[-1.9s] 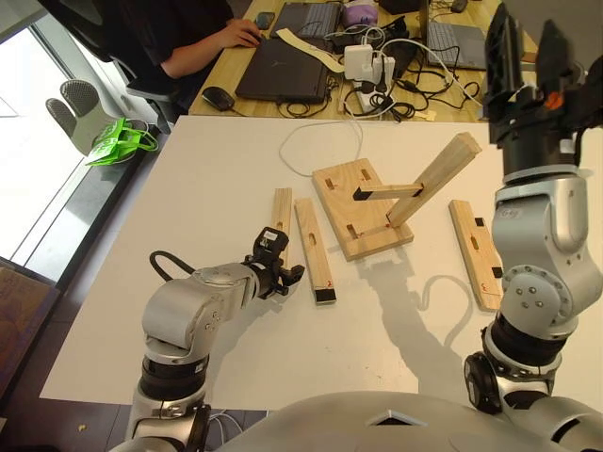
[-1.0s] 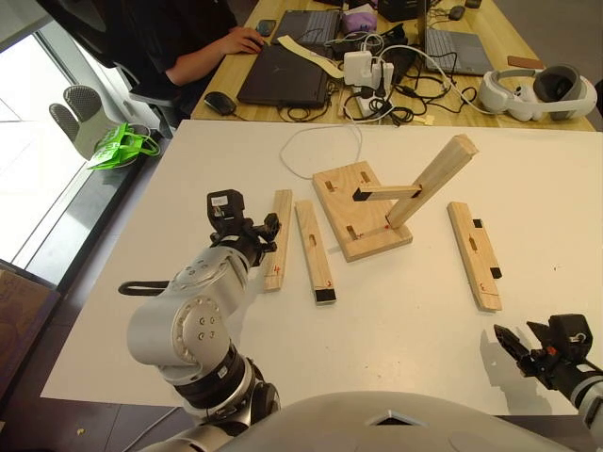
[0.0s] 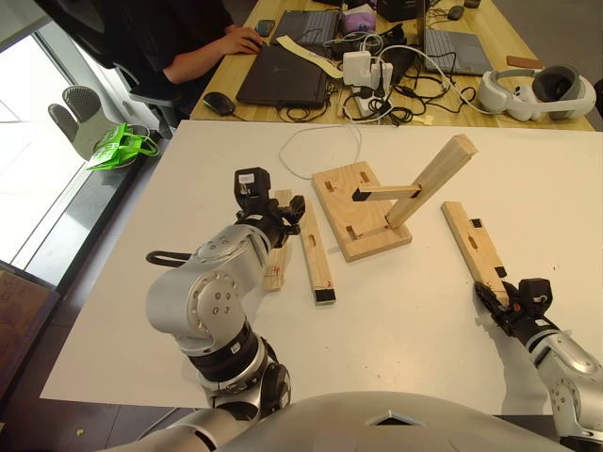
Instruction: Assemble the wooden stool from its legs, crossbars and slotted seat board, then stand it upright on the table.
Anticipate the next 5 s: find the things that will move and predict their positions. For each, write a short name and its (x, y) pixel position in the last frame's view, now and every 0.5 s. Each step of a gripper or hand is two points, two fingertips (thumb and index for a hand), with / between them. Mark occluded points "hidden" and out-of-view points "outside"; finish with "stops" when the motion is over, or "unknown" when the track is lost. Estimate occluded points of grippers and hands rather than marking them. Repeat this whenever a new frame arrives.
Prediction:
wooden leg marked 3: (474, 252) (468, 190) (459, 202) (449, 214) (441, 224) (444, 219) (453, 203) (457, 190) (448, 199) (438, 208) (433, 202)
black-tipped wooden crossbar: (488, 248) (491, 233) (491, 233) (491, 233) (491, 233) (491, 233) (491, 233) (491, 233) hidden hidden hidden
left gripper: (271, 195)/(301, 197) (237, 183)/(268, 185) (240, 175)/(271, 176) (243, 167)/(274, 168) (247, 158)/(278, 159) (254, 151)/(284, 151) (252, 148)/(282, 148) (250, 146)/(281, 146) (249, 142)/(280, 142) (247, 139)/(279, 139) (255, 139)/(287, 139)
right gripper: (475, 282)/(502, 282) (481, 200)/(503, 201) (469, 217)/(496, 215) (458, 234)/(489, 230) (444, 246)/(477, 240) (438, 242)/(464, 234) (456, 225)/(478, 217) (458, 204)/(479, 197) (450, 212)/(469, 205) (442, 219)/(459, 213) (436, 216)/(456, 212)

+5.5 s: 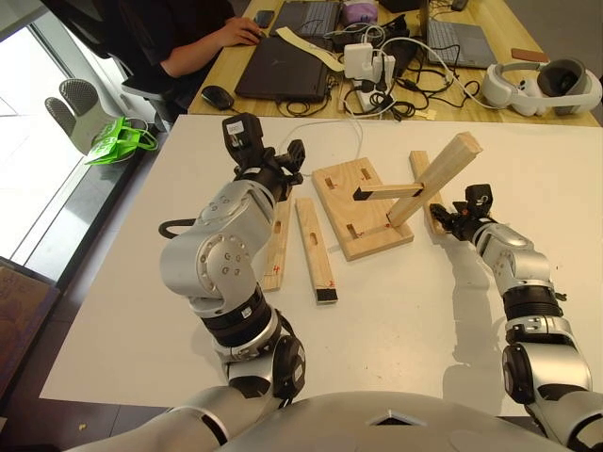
wooden leg marked 3: (429, 191) (429, 190) (429, 191) (437, 188) (466, 124) (455, 83) (433, 52) (402, 46) (364, 72) (359, 79) (356, 79)
left gripper: (266, 139)/(298, 140) (272, 141)/(304, 142) (273, 140)/(305, 141) (232, 126)/(273, 124) (200, 154)/(242, 147) (235, 108)/(279, 102) (285, 40)/(331, 38) (330, 0)/(371, 0) (354, 0)/(383, 0) (334, 0)/(365, 1) (318, 0)/(348, 1)
right gripper: (430, 205)/(453, 202) (416, 211)/(445, 202) (424, 205)/(447, 197) (433, 202)/(454, 196) (462, 155)/(482, 145) (449, 95)/(479, 89) (425, 36)/(467, 33) (389, 32)/(437, 25) (346, 100)/(390, 78) (348, 123)/(388, 92) (348, 122)/(388, 87)

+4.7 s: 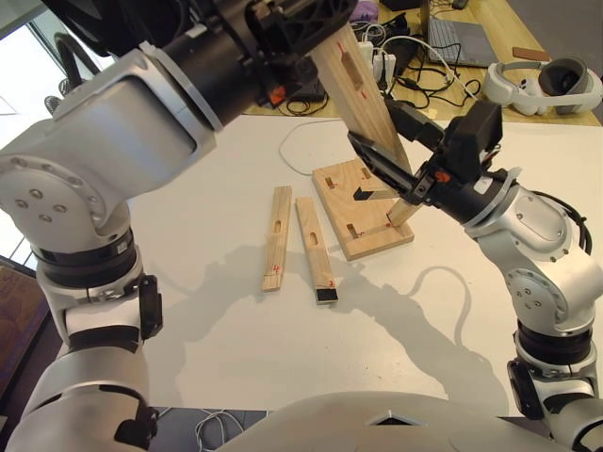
slotted wooden seat board: (362, 208) (362, 208) (362, 208) (362, 208) (361, 208) (349, 212) (349, 212) (348, 212) (345, 215) (340, 218) (337, 218)
wooden stool leg: (433, 180) (433, 180) (433, 180) (433, 180) (431, 181) (403, 201) (403, 201) (400, 202) (397, 205) (393, 207) (391, 207)
black-tipped wooden crossbar: (388, 192) (388, 192) (388, 192) (388, 192) (384, 193) (351, 200) (350, 200) (348, 200) (343, 205) (339, 207) (336, 208)
wooden leg marked 3: (356, 83) (338, 66) (268, 24) (261, 107) (269, 164) (276, 192) (274, 199) (278, 192) (286, 194) stops
wooden leg marked 2: (316, 250) (316, 250) (316, 250) (316, 250) (316, 250) (296, 252) (296, 252) (296, 252) (295, 252) stops
left gripper: (325, 0)/(356, 2) (295, 0)/(325, 0) (219, 0)/(251, 0) (231, 78)/(261, 80) (248, 131)/(274, 130) (258, 161)/(280, 161) (247, 174)/(270, 170) (253, 166)/(273, 162) (268, 168)/(289, 166) (272, 170)/(293, 169) (259, 159)/(286, 155)
right gripper: (349, 133)/(386, 99) (348, 118)/(388, 83) outside (524, 129)/(567, 131) (472, 159)/(506, 148) (412, 197)/(440, 185) (442, 171)/(471, 174) (446, 153)/(470, 164) (473, 107)/(496, 119) (477, 54)/(506, 68) (447, 70)/(480, 73)

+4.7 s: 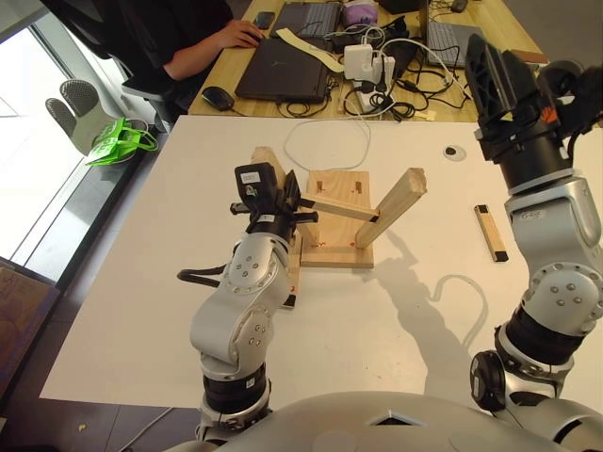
wooden stool leg: (392, 207) (391, 207) (390, 208) (389, 208) (392, 200) (399, 188) (406, 181) stops
black-tipped wooden crossbar: (337, 208) (336, 208) (335, 209) (334, 209) (338, 201) (347, 194) (356, 192) (356, 193) (356, 197) stops
wooden leg marked 3: (286, 197) (287, 197) (287, 198) (287, 199) (292, 196) (301, 196) (311, 198) stops
left gripper: (271, 170)/(292, 170) (253, 154)/(284, 147) (236, 137)/(275, 123) (218, 121)/(267, 100) (209, 85)/(257, 50) (207, 69)/(251, 25) (223, 95)/(263, 63) (222, 103)/(260, 75) (224, 107)/(263, 78) (227, 110)/(266, 80) (248, 108)/(293, 88)
right gripper: (474, 35)/(507, 51) (433, 87)/(466, 85) (392, 139)/(426, 119) (351, 191)/(385, 153) (359, 182)/(390, 140) (366, 137)/(401, 93) (360, 101)/(394, 72) (342, 148)/(361, 139) (336, 167)/(353, 156) (330, 186)/(345, 173) (342, 129)/(361, 121)
human hand: (255, 45)/(264, 38) (255, 46)/(263, 39) (255, 48)/(262, 40) (254, 49)/(261, 41) (253, 49)/(261, 41) (253, 38)/(261, 28) (253, 29)/(263, 19) (255, 44)/(263, 36) (256, 48)/(263, 40) (257, 52)/(264, 44) (259, 52)/(265, 45)

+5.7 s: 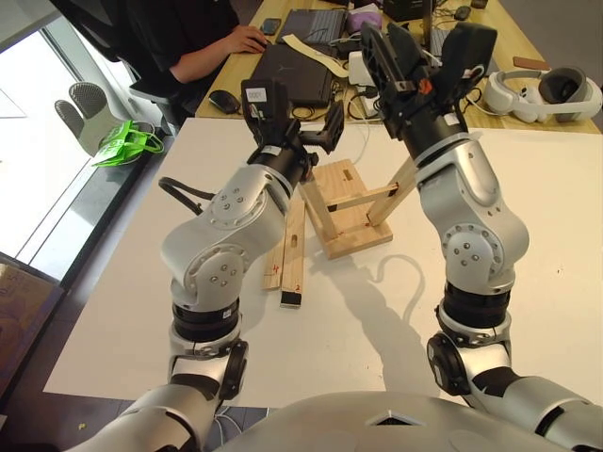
slotted wooden seat board: (343, 209) (340, 210) (337, 209) (328, 210) (324, 210) (326, 209) (323, 207) (344, 202) stops
wooden stool leg: (405, 179) (405, 177) (406, 173) (388, 181) (352, 198) (337, 205) (327, 203) (388, 193) (394, 191) stops
black-tipped wooden crossbar: (362, 198) (363, 199) (363, 198) (338, 203) (308, 201) (298, 197) (292, 194) (339, 193) (344, 193) stops
wooden leg marked 3: (315, 197) (318, 199) (319, 201) (289, 206) (262, 185) (257, 169) (253, 167) (292, 175) (297, 176) stops
wooden leg marked 4: (276, 237) (273, 238) (270, 238) (264, 239) (238, 240) (222, 240) (221, 240) (219, 240) (219, 240) hidden hidden
wooden leg marked 2: (293, 252) (292, 254) (291, 254) (287, 255) (259, 258) (242, 259) stops
left gripper: (284, 104)/(338, 101) (305, 108)/(360, 113) (267, 75)/(321, 73) (220, 145)/(265, 132) (220, 201)/(259, 187) (186, 180)/(226, 161) (139, 165)/(182, 139) (128, 185)/(169, 162) (178, 179)/(219, 169) (214, 170)/(254, 168) (238, 169)/(263, 169)
right gripper: (365, 23)/(391, 24) (393, 8)/(420, 9) (410, 0)/(438, 0) (377, 186)/(389, 180) (378, 179)/(391, 175) (344, 201)/(353, 199) (279, 218)/(282, 216) (348, 177)/(351, 174) (432, 184)/(437, 182) (471, 187)/(477, 186) (451, 188)/(457, 188)
human hand: (261, 52)/(268, 44) (261, 52)/(268, 44) (258, 46)/(265, 39) stops

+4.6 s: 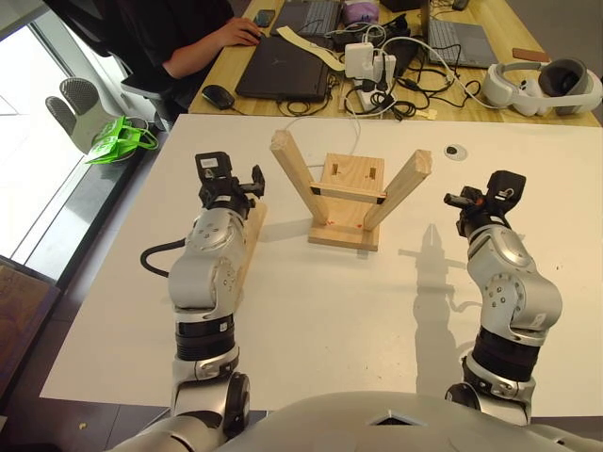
slotted wooden seat board: (348, 202) (348, 202) (354, 200) (355, 202) (355, 202) (390, 185) (390, 185) (407, 190) (419, 200) (417, 207) (414, 213)
wooden stool leg: (398, 189) (398, 189) (417, 187) (416, 183) (416, 183) (455, 164) (455, 164) (490, 154) (506, 145) (503, 146) (501, 146)
black-tipped wooden crossbar: (348, 193) (348, 193) (366, 190) (366, 193) (366, 193) (449, 141) (449, 141) (464, 138) (469, 134) (463, 137) (458, 140)
wooden leg marked 3: (300, 177) (300, 177) (319, 172) (318, 184) (318, 184) (456, 117) (456, 117) (452, 108) (445, 108) (436, 113) (427, 117)
left gripper: (218, 168)/(257, 166) (243, 170)/(264, 170) (301, 164)/(309, 165) (295, 174)/(302, 175) (269, 157)/(276, 157) (265, 160)/(271, 160) (267, 156)/(273, 156) (266, 159)/(272, 159) (266, 158)/(272, 158) (262, 157)/(268, 157) (258, 155)/(264, 155)
right gripper: (465, 187)/(471, 186) (448, 189)/(454, 188) (425, 191)/(430, 189) (427, 179)/(432, 177) (370, 210)/(373, 206) (420, 260)/(423, 256) (397, 154)/(401, 152) (490, 153)/(496, 153) (401, 201)/(406, 198) (398, 210)/(402, 207) (396, 219)/(399, 216)

